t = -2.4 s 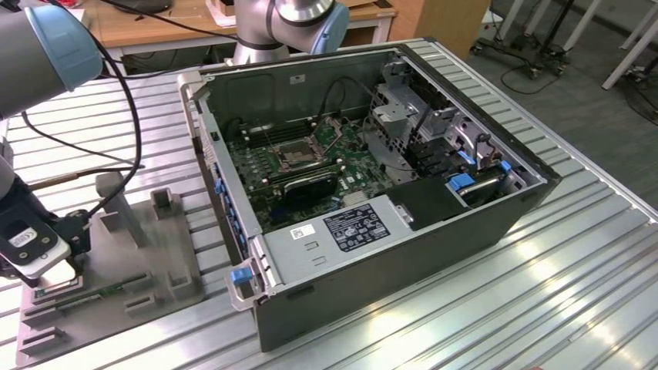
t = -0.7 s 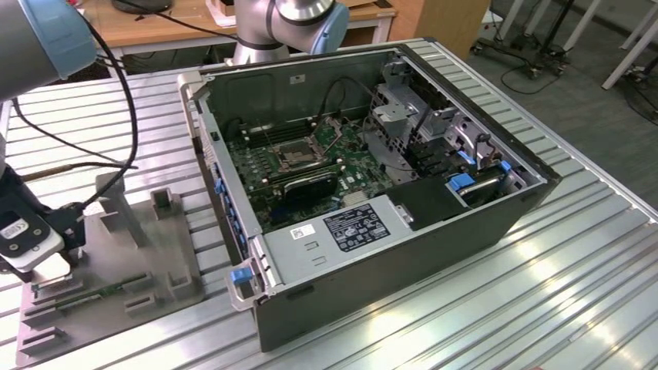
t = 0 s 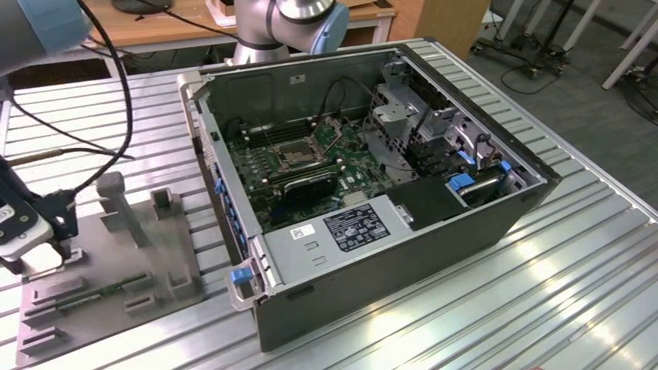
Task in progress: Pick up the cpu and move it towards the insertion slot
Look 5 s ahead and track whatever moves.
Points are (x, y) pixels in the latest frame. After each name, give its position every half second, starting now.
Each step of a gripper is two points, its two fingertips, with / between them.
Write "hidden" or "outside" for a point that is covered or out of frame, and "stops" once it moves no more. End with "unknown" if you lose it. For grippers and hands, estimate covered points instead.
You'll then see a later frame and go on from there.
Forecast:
silver square CPU: (40, 259) (32, 252) (26, 246) (23, 244) (20, 241) (18, 238) (16, 236) stops
gripper: (76, 260)/(37, 273) (69, 254)/(29, 267) (62, 247)/(20, 260) (56, 241)/(13, 254) (55, 239)/(11, 253) stops

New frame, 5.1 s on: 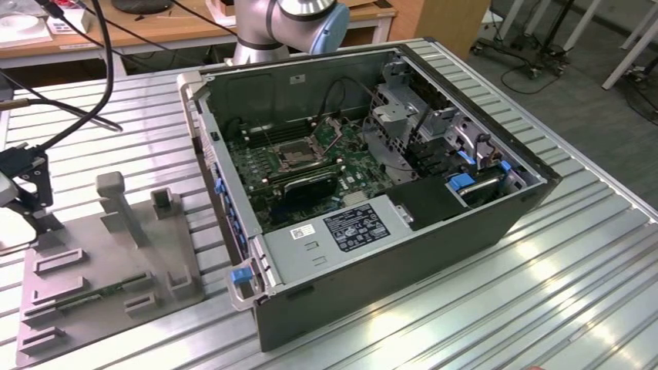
silver square CPU: (13, 232) (13, 232) (12, 231) (12, 231) (10, 228) (7, 224) (4, 221) (2, 216) (1, 212) stops
gripper: (52, 236)/(7, 250) (51, 235)/(6, 249) (51, 235)/(6, 249) (50, 235)/(6, 249) (49, 233)/(4, 247) (46, 231)/(1, 244) (42, 227)/outside (38, 222)/outside (34, 219)/outside stops

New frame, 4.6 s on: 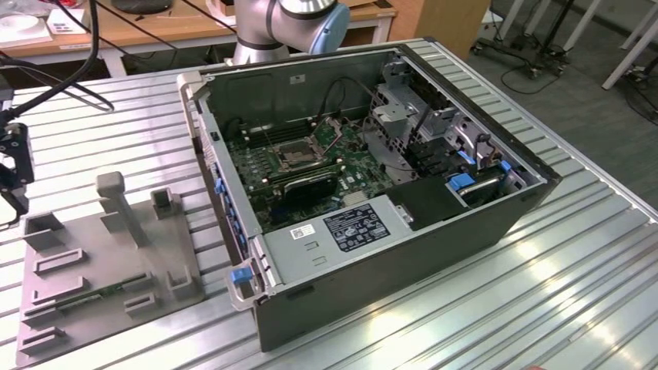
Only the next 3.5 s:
gripper: (34, 218)/outside (33, 217)/outside (30, 214)/outside (30, 214)/outside (29, 214)/outside (27, 212)/outside (25, 209)/outside (21, 205)/outside

